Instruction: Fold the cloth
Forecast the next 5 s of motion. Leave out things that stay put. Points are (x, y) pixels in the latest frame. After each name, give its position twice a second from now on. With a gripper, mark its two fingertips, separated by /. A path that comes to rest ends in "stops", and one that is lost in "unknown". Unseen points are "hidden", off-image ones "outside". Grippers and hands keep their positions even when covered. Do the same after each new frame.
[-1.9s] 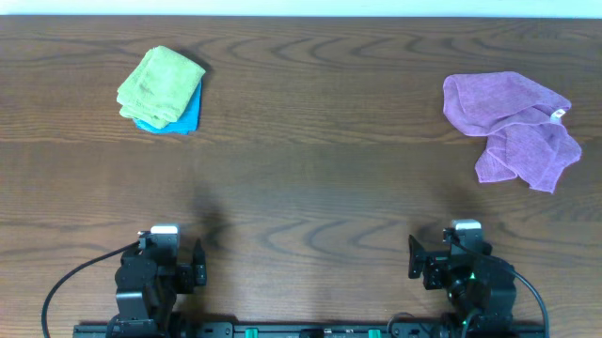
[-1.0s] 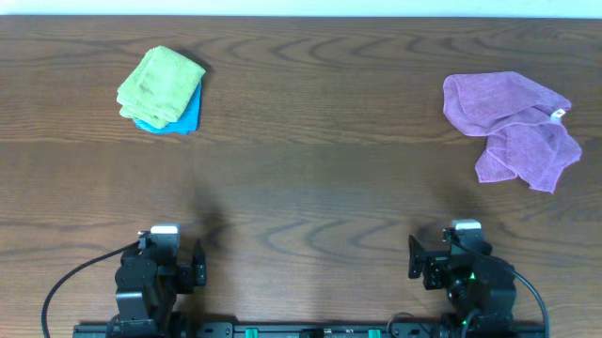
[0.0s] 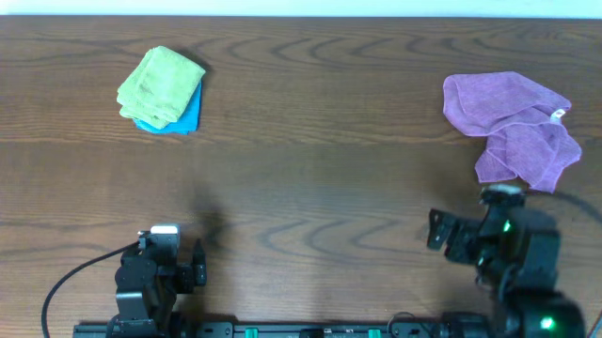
purple cloth with white tag: (501, 102) (501, 102) (501, 102) (501, 102) (501, 102) (501, 102) (501, 102) (492, 101) (430, 113) (360, 151) (345, 160)
robot's right gripper: (433, 211)/(482, 222) (469, 140)/(520, 161) (476, 121)/(523, 140) (492, 105)/(534, 130) (468, 120)/(497, 143) (470, 108)/(493, 130) (471, 120)/(489, 137) (481, 120)/(481, 120) (436, 82)/(436, 82) (329, 139)/(336, 138) (321, 171)/(357, 162)

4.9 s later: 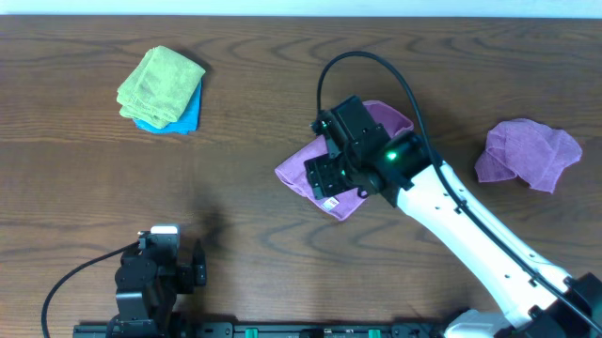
robot's left gripper: (151, 241)/(197, 243) (151, 241)/(197, 243) (151, 241)/(197, 243) (151, 241)/(197, 243) (151, 241)/(197, 243) (151, 241)/(197, 243) (154, 239)/(200, 242) (177, 224)/(220, 227) (226, 166)/(260, 165) (257, 182)/(281, 155) (305, 197)/(330, 170)
robot's right gripper: (309, 178)/(343, 168) (379, 124)/(417, 127) (384, 132)/(413, 136) (399, 127)/(420, 133) (399, 129)/(418, 134) (408, 141)/(408, 141) (417, 153)/(417, 153) (420, 145)/(420, 145) stops

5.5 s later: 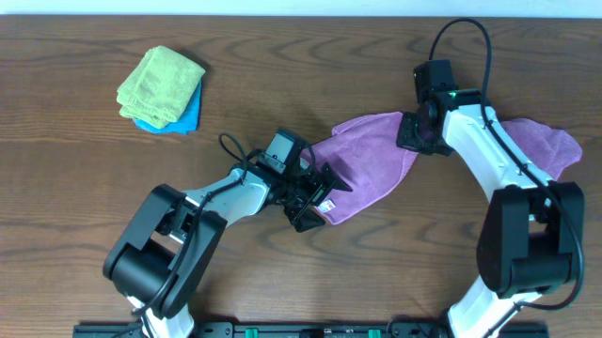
purple cloth with white tag: (353, 166) (353, 166) (353, 166) (350, 161) (339, 133) (327, 100) (324, 96) (324, 103) (327, 130) (332, 156) (335, 150)
robot's left gripper: (326, 220)/(352, 190) (332, 220)/(353, 196) (331, 217)/(344, 202) (332, 202)/(333, 201) (290, 103)/(290, 102) (269, 58)/(269, 57) (267, 73)/(268, 73) (265, 93)/(266, 92) (270, 164)/(271, 164) (270, 203)/(271, 203) (275, 167)/(275, 166)
robot's right gripper: (416, 144)/(416, 144) (416, 144)/(416, 144) (416, 144)/(416, 144) (414, 148)/(414, 148) (410, 87)/(410, 87) (397, 51)/(397, 51) (397, 49)/(397, 49) (397, 89)/(397, 89) (399, 154)/(399, 154) (397, 202)/(397, 202) (396, 166)/(396, 166)

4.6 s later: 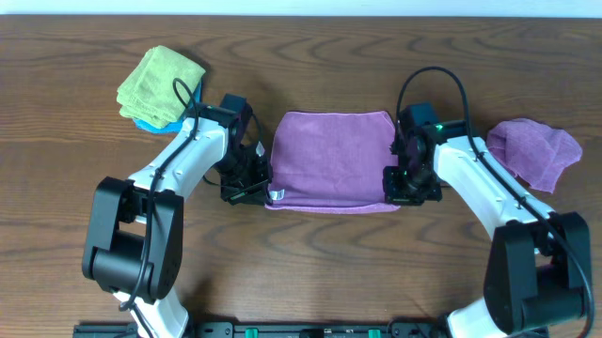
purple cloth with white tag: (333, 161) (335, 148) (334, 141) (334, 135) (333, 134) stops
robot's left gripper: (270, 203)/(270, 202) (277, 156)/(278, 155) (275, 125)/(276, 125) (276, 125)/(276, 124) (273, 126)/(279, 122) (265, 113)/(277, 106) (297, 113)/(298, 113) (285, 128)/(286, 127) stops
robot's right gripper: (396, 202)/(396, 202) (398, 156)/(398, 156) (398, 112)/(398, 112) (392, 118)/(392, 118) (383, 119)/(407, 120) (385, 114)/(425, 114) (394, 120)/(432, 131) (383, 132)/(413, 146) (384, 123)/(412, 140) (387, 122)/(406, 135) (391, 117)/(391, 117)

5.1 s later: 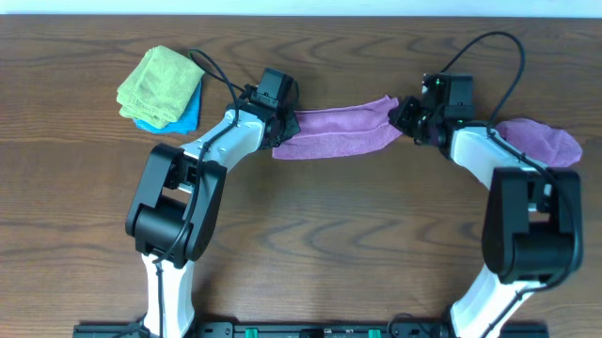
purple cloth with white tag: (337, 131) (324, 128) (314, 127) (310, 129) stops
robot's left gripper: (285, 128)/(285, 128) (285, 128)/(285, 128) (285, 128)/(285, 128) (279, 122)/(280, 121) (259, 111)/(260, 111) (258, 111)/(258, 110) (242, 109)/(243, 109) (225, 133)/(255, 117) (233, 140)/(268, 119) (253, 161)/(280, 136) (276, 163)/(302, 137)
robot's right gripper: (391, 113)/(391, 113) (352, 99)/(352, 99) (312, 107)/(312, 107) (309, 118)/(309, 118) (295, 123)/(295, 123) (289, 123)/(289, 123) (264, 117)/(282, 116) (293, 101)/(329, 102) (360, 124)/(401, 122) (405, 151)/(449, 149) (415, 183)/(461, 181)

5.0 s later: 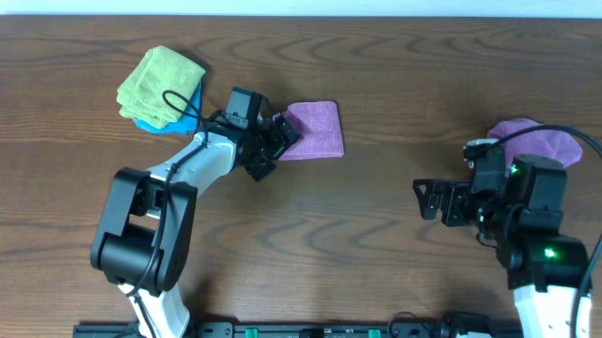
purple cloth with white tag: (308, 131) (309, 131) (291, 96) (232, 71) (173, 47) (175, 69) (171, 84) stops
robot's left gripper: (276, 163)/(302, 137) (292, 148)/(299, 141) (281, 99)/(281, 99) (197, 29)/(198, 28) (167, 45)/(168, 44) (160, 81)/(161, 80) (135, 103)/(161, 79) (114, 110)/(138, 81) (129, 76)/(130, 76) (151, 69)/(151, 69) (149, 74)/(149, 73)

